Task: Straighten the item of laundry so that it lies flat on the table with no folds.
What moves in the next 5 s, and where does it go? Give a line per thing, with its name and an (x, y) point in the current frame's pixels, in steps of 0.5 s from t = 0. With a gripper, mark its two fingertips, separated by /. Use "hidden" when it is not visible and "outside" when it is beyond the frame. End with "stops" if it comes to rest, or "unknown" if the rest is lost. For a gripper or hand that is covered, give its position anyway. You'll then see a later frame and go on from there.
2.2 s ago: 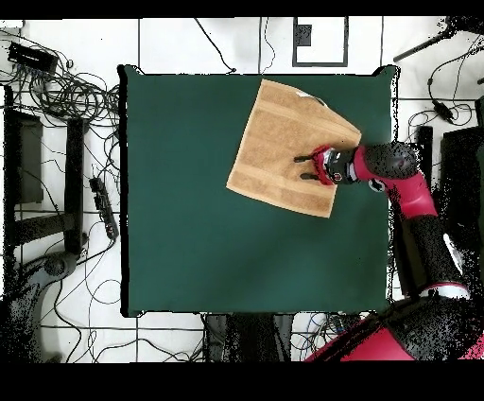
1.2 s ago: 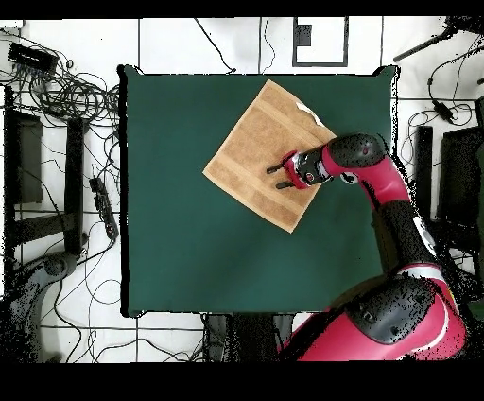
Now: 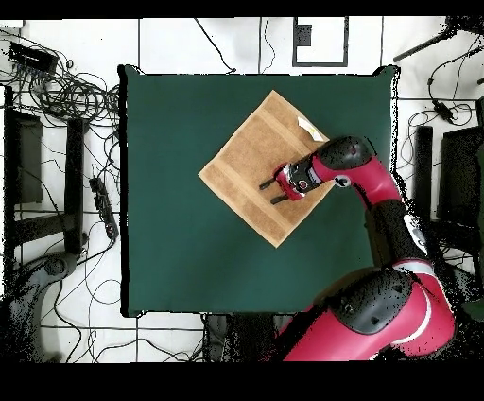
gripper: (264, 189)/(272, 200) (264, 191)/(272, 202) (263, 192)/(272, 203) (262, 199)/(271, 209) (261, 213)/(271, 224) (269, 193)/(280, 204) (284, 164)/(294, 176) (287, 130)/(293, 144) (282, 93)/(284, 109) (267, 80)/(268, 96) (237, 90)/(240, 106)

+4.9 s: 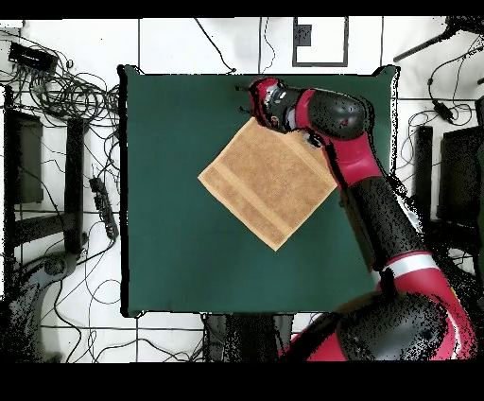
gripper: (241, 88)/(244, 104) (219, 107)/(224, 122) (214, 141)/(221, 153) (221, 146)/(229, 159) (229, 138)/(237, 151) (232, 155)/(239, 167) (227, 166)/(234, 177) stops

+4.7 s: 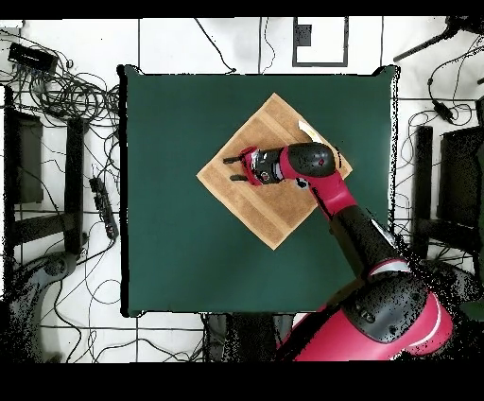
tan towel: (275, 172) (273, 171) (267, 170) (257, 168) stops
gripper: (228, 162)/(232, 175) (227, 162)/(231, 174) (218, 156)/(223, 169) (207, 150)/(212, 162) (202, 149)/(207, 162) (202, 149)/(207, 162) (205, 153)/(211, 165) (228, 166)/(237, 179) (273, 181)/(286, 193) (326, 166)/(339, 177) (373, 119)/(387, 129)

